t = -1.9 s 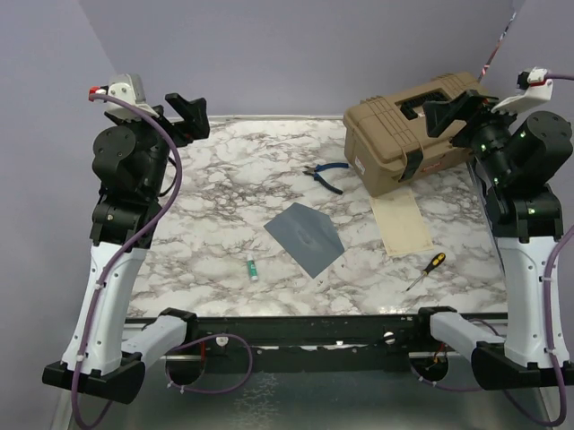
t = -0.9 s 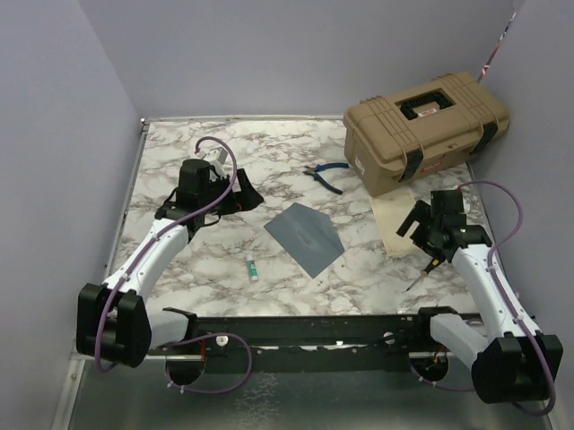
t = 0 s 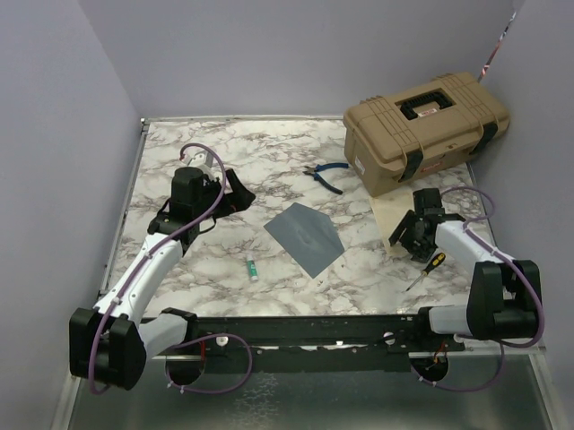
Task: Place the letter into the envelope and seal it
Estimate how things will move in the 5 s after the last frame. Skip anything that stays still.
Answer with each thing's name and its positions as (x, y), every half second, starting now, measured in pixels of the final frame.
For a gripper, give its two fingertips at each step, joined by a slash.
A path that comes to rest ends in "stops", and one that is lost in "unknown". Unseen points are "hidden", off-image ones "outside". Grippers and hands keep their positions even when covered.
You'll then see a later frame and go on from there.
cream paper letter: (402, 222) (402, 222) (394, 231) (387, 242) (387, 244) (387, 244) (381, 239) (374, 232) (368, 223) (343, 194) (333, 174)
robot's left gripper: (230, 202)/(255, 195) (234, 201)/(258, 195) (246, 211)/(269, 201) (291, 208)/(314, 201) (354, 212)/(372, 208) (353, 226)/(372, 220) (358, 228)/(375, 221) (364, 231)/(373, 227) (365, 213)/(365, 213) (319, 171)/(319, 171) (322, 172)/(322, 172)
robot's right gripper: (394, 244)/(412, 257) (395, 229)/(407, 237) (388, 237)/(399, 245) (382, 236)/(395, 246) (393, 235)/(409, 245) (391, 243)/(408, 253) (391, 243)/(406, 254) (375, 232)/(388, 244) (382, 208)/(400, 220) (363, 169)/(373, 170) (360, 153)/(359, 150)

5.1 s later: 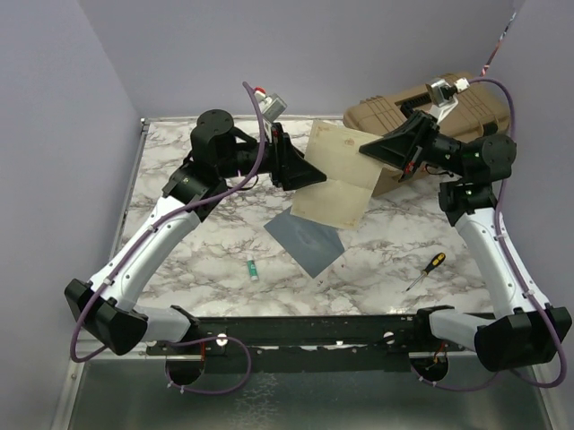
cream paper letter: (338, 175) (336, 162) (325, 170) (317, 180) (312, 190) (320, 201) (330, 203) (333, 201) (335, 198) (337, 194) (336, 191)
robot's left gripper: (320, 167)/(326, 175) (318, 175)/(319, 176) (311, 159)/(311, 159) (313, 171)/(313, 171) (312, 185)/(312, 185) (298, 172)/(310, 187) (237, 165)/(263, 168) (289, 171)/(304, 185) (315, 197)/(321, 206) (317, 189)/(325, 198) (319, 190)/(325, 196)
robot's right gripper: (361, 146)/(361, 146) (365, 133)/(365, 133) (369, 183)/(362, 163) (358, 171)/(359, 155) (338, 197)/(330, 179) (339, 196)/(339, 196) (333, 192)/(333, 192) (329, 182)/(329, 182) (330, 177)/(330, 177) (328, 178)/(328, 178) (322, 170)/(322, 170)

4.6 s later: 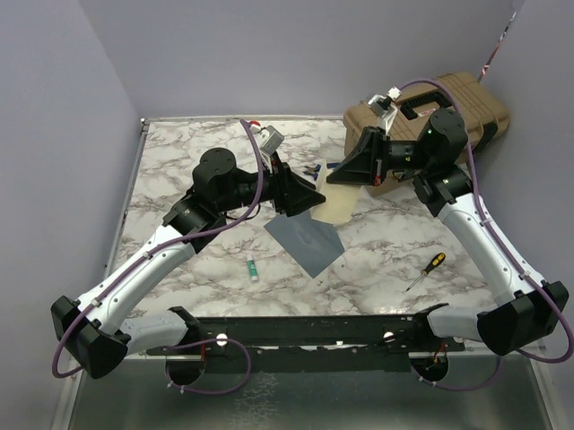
cream paper letter: (335, 194) (336, 190) (336, 187) (335, 186) (333, 181) (331, 172) (332, 161) (334, 163) (328, 194) (325, 218) (325, 221)
robot's left gripper: (317, 188)/(325, 198) (320, 191)/(325, 197) (318, 187)/(328, 196) (325, 194)/(327, 195) (323, 197)/(323, 197) (327, 182)/(327, 182) (326, 174)/(326, 174) (302, 181)/(324, 183) (270, 237)/(294, 228) (264, 250)/(285, 242) (275, 240)/(292, 233)
robot's right gripper: (327, 177)/(327, 177) (322, 169)/(322, 169) (322, 167)/(322, 167) (320, 168)/(320, 168) (321, 155)/(327, 155) (334, 168)/(337, 169) (337, 164)/(336, 163) (338, 162)/(338, 162) (329, 214)/(329, 214) (324, 218)/(324, 218) (326, 223)/(326, 223)

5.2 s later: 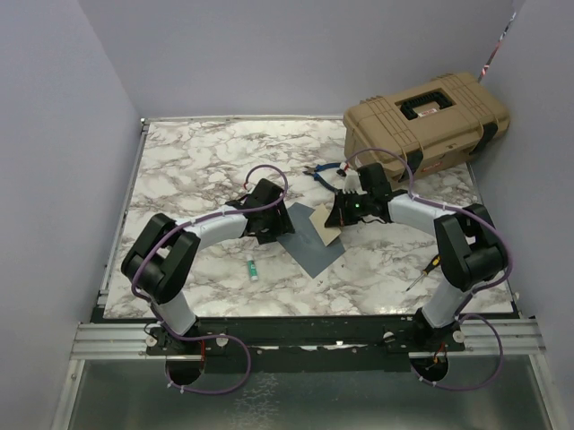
cream paper letter: (326, 224) (321, 228) (318, 231) (318, 236) (315, 241) (310, 244) hidden hidden hidden hidden hidden
grey envelope: (307, 238) (308, 239) (309, 242) (311, 245) (312, 248) (313, 249) (314, 248) (315, 246) (314, 246) (312, 246) (304, 248)
robot's left gripper: (277, 239)/(294, 232) (279, 239)/(296, 232) (281, 239)/(297, 231) (280, 241)/(297, 232) (282, 245)/(298, 236) (287, 247)/(301, 239) (287, 246)/(302, 239) (283, 242)/(298, 233) (284, 239)/(300, 231) (281, 234)/(297, 228) (279, 227)/(294, 221)
robot's right gripper: (326, 224)/(326, 224) (323, 229)/(323, 229) (317, 232)/(317, 232) (312, 228)/(322, 230) (311, 237)/(325, 239) (303, 244)/(315, 246) (305, 240)/(318, 240) (303, 229)/(317, 228) (300, 231)/(313, 230) (297, 229)/(309, 228) (291, 233)/(302, 233)

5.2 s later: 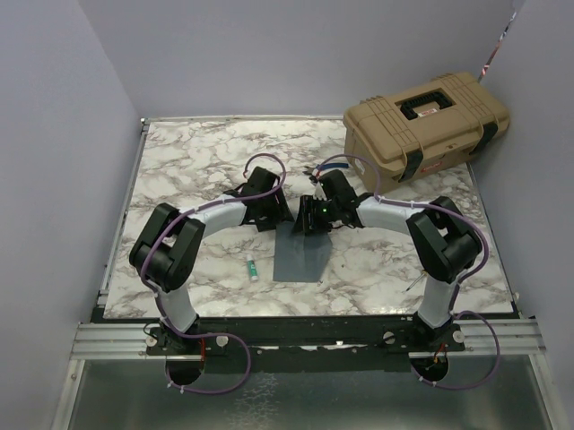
green and white glue stick: (252, 268) (252, 268) (252, 268) (266, 247) (280, 225) hidden hidden hidden hidden (292, 231) (291, 219)
robot's left gripper: (277, 226)/(293, 220) (251, 227)/(274, 217) (234, 270)/(255, 261) (250, 269)/(253, 268) (280, 226)/(280, 226) (297, 210)/(298, 211) (300, 211)/(300, 211) (299, 210)/(306, 215) (306, 212)/(308, 214) (298, 237)/(300, 239) (297, 222)/(299, 224)
robot's right gripper: (292, 232)/(304, 232) (305, 221)/(318, 222) (320, 239)/(335, 242) (323, 240)/(337, 243) (299, 222)/(316, 223) (292, 195)/(304, 195) (296, 203)/(299, 203) (298, 203)/(300, 203) (304, 199)/(305, 199) (323, 166)/(325, 166) (345, 209)/(349, 209)

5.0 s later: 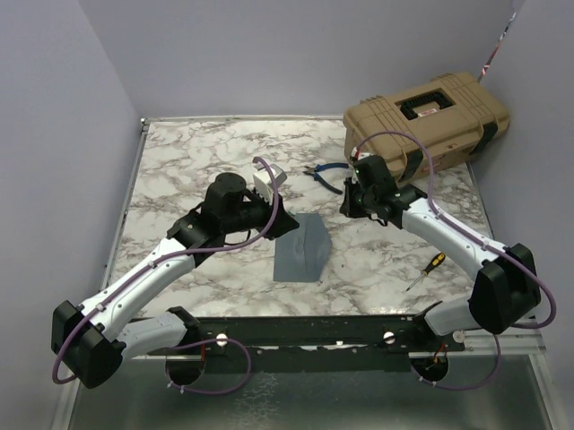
green and white glue stick: (291, 219) (292, 217) (293, 217) (293, 217) (293, 201) (293, 181) (294, 168) (296, 166) (297, 164) (295, 173) (299, 181)
robot's left gripper: (297, 222)/(299, 224) (300, 219)/(302, 221) (300, 221)/(302, 222) (300, 221)/(303, 222) (293, 190)/(296, 190) (297, 172)/(299, 171) (301, 168)/(303, 167) (301, 166)/(303, 166) (293, 169)/(307, 165) (292, 163)/(298, 161) (303, 172)/(304, 172)
robot's right gripper: (345, 209)/(348, 208) (350, 215)/(355, 214) (349, 221)/(355, 220) (346, 222)/(358, 221) (328, 197)/(346, 196) (294, 194)/(306, 186) (285, 188)/(295, 184) (290, 184)/(292, 183) (296, 182)/(298, 181) (292, 187)/(294, 186) (290, 192)/(291, 191)

